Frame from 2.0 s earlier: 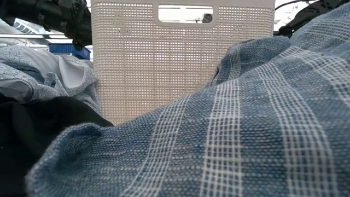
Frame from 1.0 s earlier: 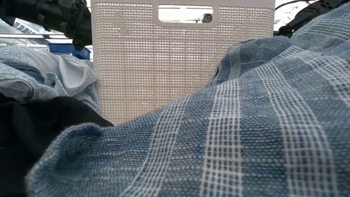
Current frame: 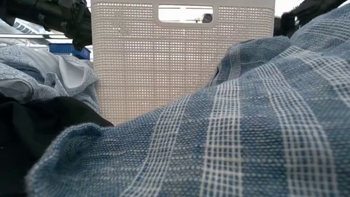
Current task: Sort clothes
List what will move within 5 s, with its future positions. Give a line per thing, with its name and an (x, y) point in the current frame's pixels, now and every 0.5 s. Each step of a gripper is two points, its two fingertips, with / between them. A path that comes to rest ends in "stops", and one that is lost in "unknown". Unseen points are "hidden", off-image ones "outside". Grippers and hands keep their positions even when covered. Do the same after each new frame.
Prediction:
white garment: hidden hidden hidden (187, 36) (152, 49) (179, 57) hidden hidden hidden hidden hidden
robot's left gripper: (114, 40)/(114, 32) (114, 40)/(114, 32) (114, 40)/(114, 32) (114, 40)/(114, 33) (114, 40)/(114, 33) (113, 40)/(114, 33) (113, 42)/(113, 35) (113, 42)/(113, 35) (113, 42)/(113, 35) (113, 41)/(113, 32) (115, 26)/(113, 13)
robot's right gripper: (254, 89)/(254, 90) (224, 9)/(224, 9) outside outside outside (179, 6)/(179, 6) (189, 63)/(189, 63) (190, 61)/(191, 65) (210, 27)/(211, 33) (246, 37)/(249, 41) (265, 81)/(271, 83)

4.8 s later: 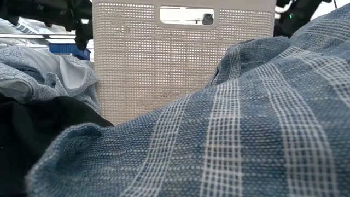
robot's left gripper: (115, 30)/(114, 18) (115, 28)/(113, 15) (116, 34)/(114, 23) (119, 41)/(118, 31) (122, 25)/(122, 15) (123, 15)/(123, 4) (124, 12)/(122, 1) (123, 10)/outside (111, 46)/(117, 41) (99, 65)/(107, 61) (91, 92)/(95, 92)
robot's right gripper: (259, 68)/(264, 72) (262, 85)/(269, 87) (259, 83)/(265, 85) (252, 81)/(258, 83) (255, 94)/(260, 94) (264, 86)/(269, 86) (269, 88)/(275, 89) (277, 89)/(283, 90) (275, 88)/(281, 88) stops

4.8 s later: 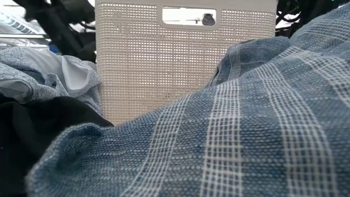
dark red sock: hidden hidden hidden (96, 56) hidden hidden hidden (168, 7) (176, 22) (184, 36) hidden
robot's left gripper: (93, 82)/(99, 80) (86, 106)/(89, 107) (86, 109)/(87, 110) (94, 74)/(94, 74) outside outside outside outside (154, 9)/(155, 0) (120, 40)/(122, 32) (88, 75)/(88, 74)
robot's right gripper: (274, 88)/(280, 89) (274, 88)/(280, 89) (274, 88)/(280, 89) (265, 72)/(270, 74) outside outside outside/(179, 1) outside outside (184, 29)/(184, 29) (192, 20)/(196, 26)

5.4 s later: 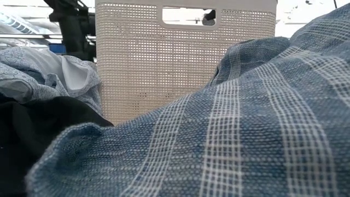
red and pink sock: hidden hidden hidden hidden (100, 47) hidden hidden hidden hidden (176, 2) (181, 15)
robot's left gripper: (90, 91)/(87, 92) (90, 108)/(88, 109) (91, 115)/(89, 116) (93, 93)/(93, 93) (103, 25)/(103, 25) outside outside outside outside outside (164, 18)/(164, 10)
robot's right gripper: (200, 12)/(203, 21) (207, 1)/(209, 10) (212, 15)/(214, 20) (212, 16)/(215, 21) (212, 27)/(216, 29) outside/(185, 2) outside outside outside outside (193, 10)/(193, 10)

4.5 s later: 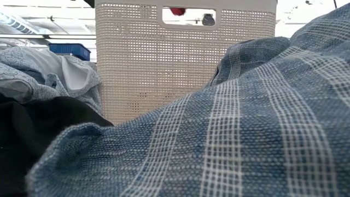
white perforated laundry basket: (185, 68) (185, 68) (185, 68) (185, 68) (185, 68) (185, 68) (185, 68) (185, 68) (185, 68) (182, 65) (180, 64)
red and pink sock: (178, 4) (181, 16) (184, 27) (191, 30) hidden hidden hidden hidden hidden hidden hidden
robot's left gripper: outside (164, 18)/(164, 11) (148, 7)/outside (140, 14)/(140, 7) (139, 17)/(139, 10) (134, 23)/(134, 17) (136, 30)/(138, 25) (136, 28)/(138, 22) (136, 28)/(138, 23) (121, 25)/(118, 14) outside
robot's right gripper: outside (192, 12)/(192, 12) (181, 21)/(182, 23) (196, 29)/(200, 37) (204, 19)/(206, 25) (250, 22)/(254, 24) (276, 77)/(285, 75) (272, 102)/(280, 101) (272, 113)/(279, 111) (275, 110)/(282, 109) (272, 99)/(278, 100)

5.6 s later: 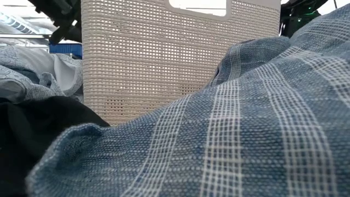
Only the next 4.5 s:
white perforated laundry basket: (179, 63) (180, 63) (185, 65) (187, 65) stops
light blue patterned shirt: (43, 80) (43, 80) (45, 80) (46, 81) (47, 81) (47, 81) (47, 81) (47, 81) (49, 76) (52, 57)
robot's left gripper: (98, 44)/(102, 40) (108, 53)/(109, 53) (124, 55)/(124, 54) (132, 57)/(133, 57) (106, 34)/(106, 33) (68, 44)/(68, 42) (75, 76)/(71, 66) (69, 97)/(63, 94) (72, 55)/(72, 55) outside
robot's right gripper: (272, 97)/(277, 97) (268, 96)/(274, 96) (252, 79)/(258, 82) (250, 75)/(256, 79) (252, 53)/(256, 60) (246, 15)/(245, 27) (247, 18)/(246, 30) (249, 21)/(248, 33) (247, 22)/(247, 33) outside

